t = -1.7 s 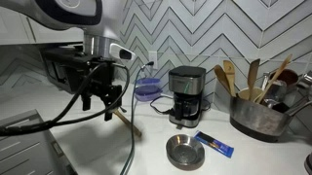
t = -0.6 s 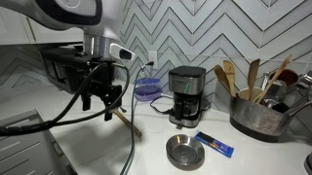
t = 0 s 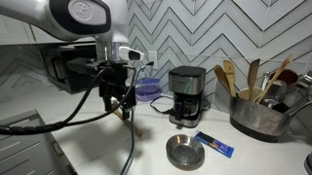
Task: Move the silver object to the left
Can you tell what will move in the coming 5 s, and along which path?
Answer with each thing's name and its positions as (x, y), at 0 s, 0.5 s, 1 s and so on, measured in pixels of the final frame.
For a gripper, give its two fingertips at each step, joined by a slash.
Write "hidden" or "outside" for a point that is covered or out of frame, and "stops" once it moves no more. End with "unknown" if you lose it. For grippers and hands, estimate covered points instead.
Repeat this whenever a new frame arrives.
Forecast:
gripper: (125, 119)/(109, 111) (145, 126)/(131, 121) (159, 135)/(144, 130) (169, 139)/(153, 134) (177, 144)/(160, 139) (177, 143)/(161, 138) (179, 141)/(164, 139) (179, 146)/(170, 145) (180, 145)/(174, 145) (180, 144)/(175, 145) (177, 144)/(176, 144)

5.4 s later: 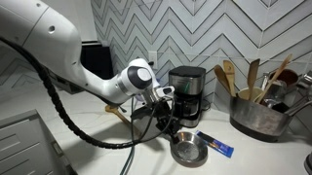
silver metal bowl: (189, 148) (183, 142) (169, 128) (151, 119) (148, 118) (142, 106) (125, 90) (115, 85) (108, 90) (101, 95) (94, 100)
gripper: (178, 143)/(177, 143) (173, 139)/(173, 139) (159, 128)/(159, 128) (139, 121)/(139, 121) (137, 120)/(137, 121) (133, 111)/(132, 111) (118, 95)/(117, 95) (108, 91)/(108, 91) (109, 92)/(109, 93) (96, 102)/(95, 102) (90, 106)/(90, 107)

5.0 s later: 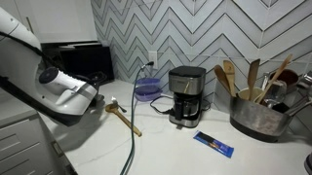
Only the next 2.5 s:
silver metal bowl: (94, 100) (92, 102) (90, 104) stops
gripper: (90, 106)/(90, 107) (90, 106)/(90, 107) (87, 110)/(87, 110) (86, 104)/(85, 112) (82, 102)/(76, 117) (88, 91)/(75, 105)

